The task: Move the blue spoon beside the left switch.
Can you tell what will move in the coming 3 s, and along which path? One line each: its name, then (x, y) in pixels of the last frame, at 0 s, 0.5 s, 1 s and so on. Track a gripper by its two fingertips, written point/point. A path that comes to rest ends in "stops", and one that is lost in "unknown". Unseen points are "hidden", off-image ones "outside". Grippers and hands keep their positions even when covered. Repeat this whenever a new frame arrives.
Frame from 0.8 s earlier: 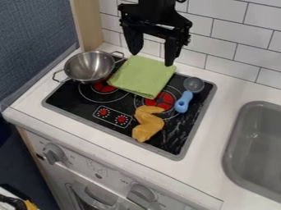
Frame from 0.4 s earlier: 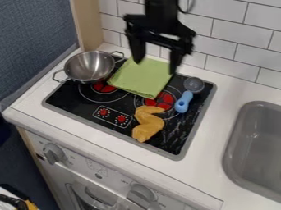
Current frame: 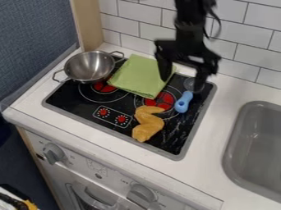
blue-handled spoon: (188, 94) (176, 84) (164, 75) (152, 65) (108, 80) (87, 95) (85, 102)
black robot gripper: (165, 81)/(197, 91) (157, 78)/(183, 86) (149, 74)/(170, 81) (142, 71)/(157, 76) (97, 87)/(111, 93) (75, 104)/(89, 110) (74, 112)/(88, 119)

